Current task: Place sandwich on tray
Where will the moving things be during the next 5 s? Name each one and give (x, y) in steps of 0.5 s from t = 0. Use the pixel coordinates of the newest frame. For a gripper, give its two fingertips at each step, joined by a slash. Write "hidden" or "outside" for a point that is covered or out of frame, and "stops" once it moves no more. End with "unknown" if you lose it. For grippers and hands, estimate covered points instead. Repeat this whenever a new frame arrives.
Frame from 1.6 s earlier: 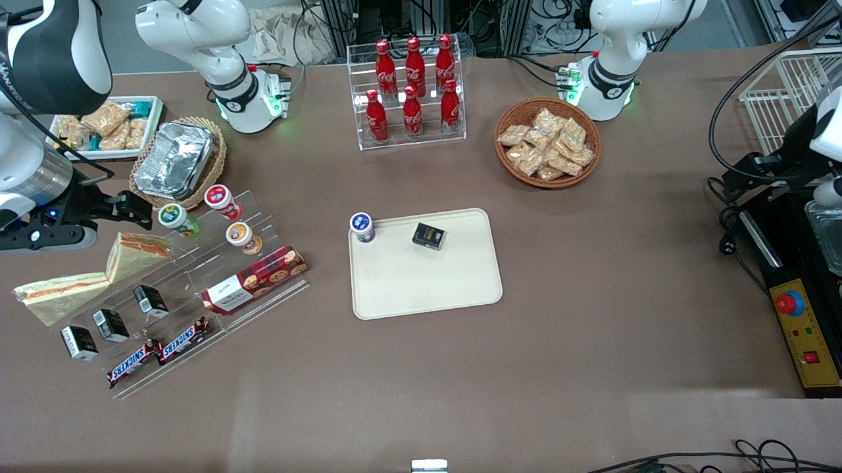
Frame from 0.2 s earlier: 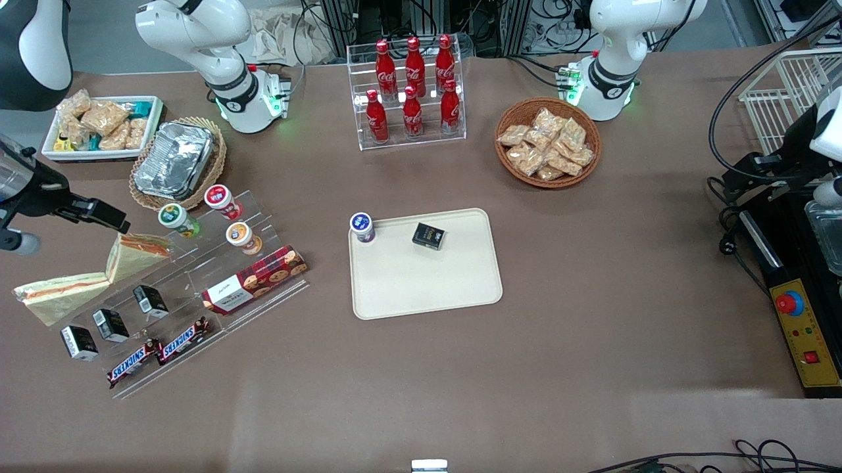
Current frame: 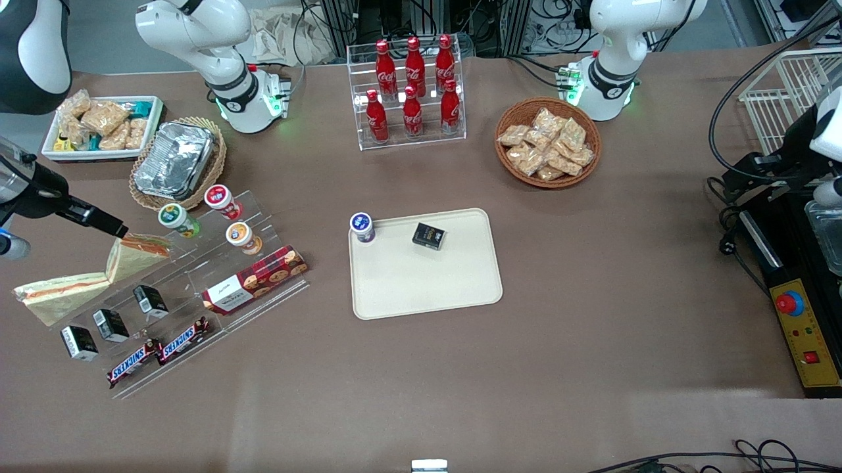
wrapped triangular sandwich: (61, 296) (61, 296) (61, 296) (61, 296) (61, 296) (61, 296) (64, 285) (66, 271) (118, 254) (217, 234) (336, 230)
gripper: (84, 217)/(124, 232) (49, 221)/(79, 246) (31, 249)/(48, 280) (36, 268)/(45, 302) (45, 279)/(52, 314) (58, 291)/(63, 312) (36, 298)/(39, 307) (37, 276)/(43, 282) (112, 266)/(120, 268) (205, 244)/(214, 243) (341, 227)/(350, 223)

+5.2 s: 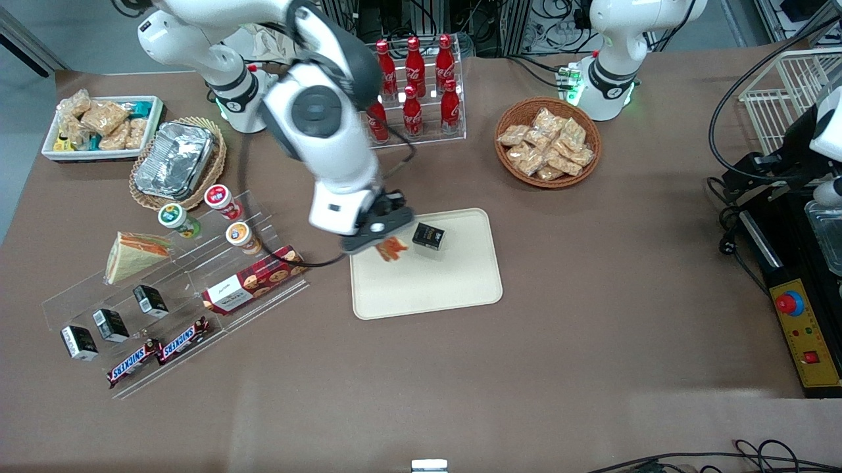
wrapped triangular sandwich: (385, 234) (437, 248) (440, 266) (428, 284) (423, 289) stops
gripper: (375, 234)/(383, 230) (438, 248)/(444, 243) (433, 282)/(437, 276) (429, 295)/(432, 288) (429, 295)/(430, 289) (427, 299)/(428, 288) (425, 306)/(430, 275) (412, 294)/(428, 261) (343, 282)/(374, 251) (245, 253)/(289, 229) (143, 238)/(191, 226)

